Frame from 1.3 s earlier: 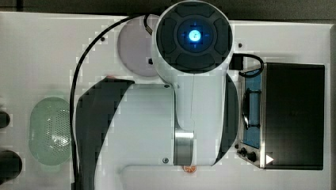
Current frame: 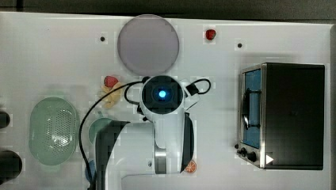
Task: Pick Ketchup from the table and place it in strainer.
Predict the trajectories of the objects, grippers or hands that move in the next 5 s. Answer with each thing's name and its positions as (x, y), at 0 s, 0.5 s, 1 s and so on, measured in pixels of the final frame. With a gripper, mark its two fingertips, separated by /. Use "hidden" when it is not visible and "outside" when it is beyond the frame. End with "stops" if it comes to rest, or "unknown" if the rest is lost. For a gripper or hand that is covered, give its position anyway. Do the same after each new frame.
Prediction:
red ketchup bottle: hidden hidden (160, 110) (161, 109) (162, 109) (163, 109) (137, 109) (96, 114) (65, 123) (65, 127) (62, 125)
gripper: (177, 119)/(150, 113) (175, 113)/(151, 115) (176, 118)/(154, 120) (173, 116)/(153, 118) (171, 115)/(156, 117) (175, 119)/(157, 121) (155, 112)/(133, 115) (98, 128)/(78, 131) (69, 132)/(49, 133) (73, 141)/(51, 139) (70, 129)/(43, 125)

